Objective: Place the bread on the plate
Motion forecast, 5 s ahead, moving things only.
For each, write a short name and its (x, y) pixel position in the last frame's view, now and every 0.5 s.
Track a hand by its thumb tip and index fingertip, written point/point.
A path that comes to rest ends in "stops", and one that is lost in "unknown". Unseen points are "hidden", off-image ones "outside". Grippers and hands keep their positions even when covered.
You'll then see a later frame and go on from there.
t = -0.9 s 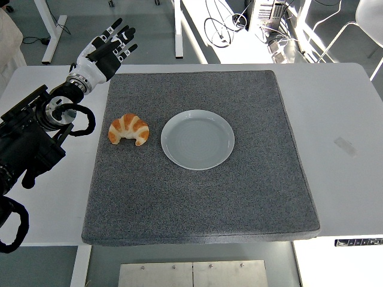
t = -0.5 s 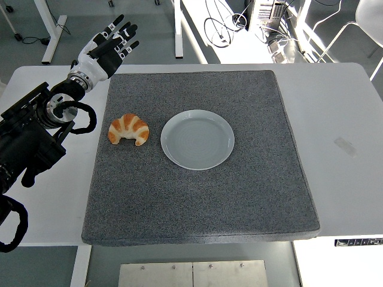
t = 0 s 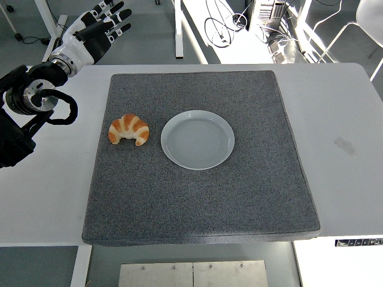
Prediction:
croissant: (129, 129) (129, 129) (129, 129) (129, 129) (129, 129) (129, 129) (129, 129) (129, 131) (127, 108) (155, 78) (194, 89)
robot hand: (131, 11)/(112, 0) (127, 40)/(110, 0) (110, 102)/(118, 50) (107, 132)/(121, 86) (110, 142)/(124, 99) (126, 145)/(140, 102) (129, 142)/(142, 100) (130, 140)/(141, 117) (128, 116)/(138, 97) (156, 87)/(167, 67) (193, 97)/(208, 78)

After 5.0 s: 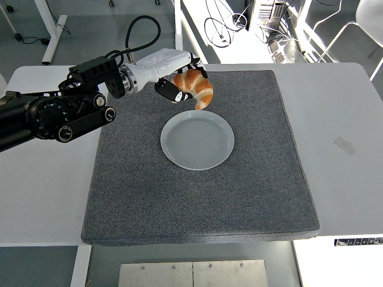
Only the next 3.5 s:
croissant: (193, 87) (204, 117) (205, 128) (204, 133) (203, 131) stops
robot hand: (193, 96)/(207, 77) (202, 125)/(218, 109) (203, 135)/(219, 120) (203, 140)/(219, 126) (203, 129)/(220, 109) (207, 89)/(225, 45) (184, 36)/(177, 9) (151, 16)/(127, 0)

